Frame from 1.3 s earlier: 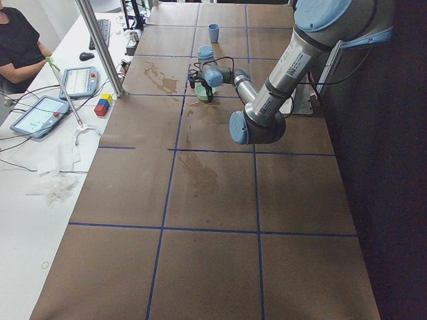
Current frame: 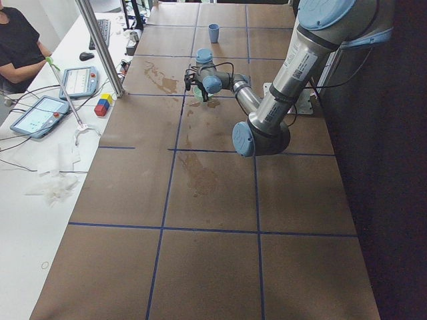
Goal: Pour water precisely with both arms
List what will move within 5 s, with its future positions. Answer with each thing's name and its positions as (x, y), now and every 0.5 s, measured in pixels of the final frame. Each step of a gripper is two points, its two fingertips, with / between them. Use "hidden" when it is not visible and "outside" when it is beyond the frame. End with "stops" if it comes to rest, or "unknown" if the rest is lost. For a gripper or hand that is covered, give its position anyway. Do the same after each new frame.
light green bowl: (204, 93) (203, 98) (202, 101) hidden hidden hidden hidden hidden hidden hidden (211, 181)
robot's left gripper: (206, 101)/(206, 101) (205, 106)/(205, 106) (205, 114)/(205, 114) (206, 127)/(206, 127) (206, 139)/(206, 139) (206, 156)/(206, 155) (207, 172)/(207, 172) (207, 181)/(207, 181) (209, 188)/(209, 187) (210, 191)/(210, 190) (208, 196)/(210, 188)

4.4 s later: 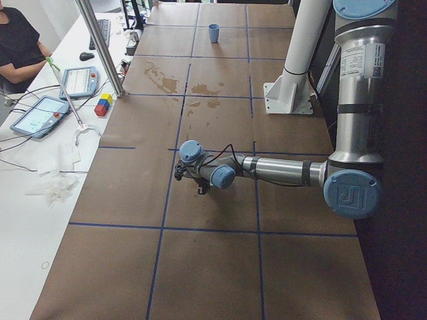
robot's left gripper: (210, 190)/(210, 190) (209, 195)/(210, 189) (202, 199)/(205, 183) (192, 206)/(195, 185) (188, 214)/(191, 191) (198, 207)/(203, 184) (215, 219)/(218, 195) (220, 228)/(221, 204) (218, 235)/(220, 210) (217, 236)/(219, 211) (215, 232)/(218, 207)
robot's right gripper: outside outside outside outside outside outside outside (222, 0)/outside stops

